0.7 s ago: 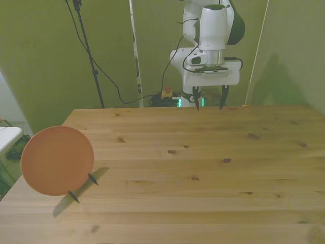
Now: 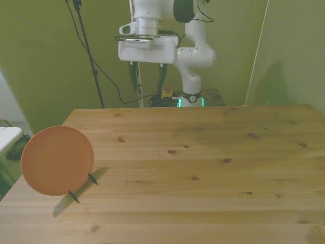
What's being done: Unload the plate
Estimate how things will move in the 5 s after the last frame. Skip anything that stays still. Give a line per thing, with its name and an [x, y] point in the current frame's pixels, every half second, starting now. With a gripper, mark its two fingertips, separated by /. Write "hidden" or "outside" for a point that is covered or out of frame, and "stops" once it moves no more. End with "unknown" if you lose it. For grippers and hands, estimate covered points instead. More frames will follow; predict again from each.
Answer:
orange plate: [57, 161] [57, 161] [57, 161] [57, 161] [57, 161] [58, 161] [59, 160] [60, 160] [61, 153] [87, 130] [151, 137]
gripper: [138, 89]/[159, 91] [94, 92]/[114, 97] [62, 100]/[80, 110] [48, 123]/[65, 138] [43, 125]/[60, 141] [44, 127]/[59, 142] [47, 129]/[57, 140] [50, 133]/[52, 135] [46, 128]/[46, 128] [79, 93]/[79, 93] [137, 129]/[137, 129]

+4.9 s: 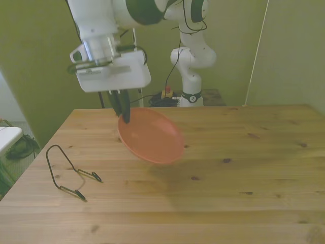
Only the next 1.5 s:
orange plate: [151, 136] [153, 141] [155, 147] [157, 152]
gripper: [130, 124]/[130, 124] [137, 143]/[137, 143] [135, 146]/[135, 146] [132, 145]/[136, 144]

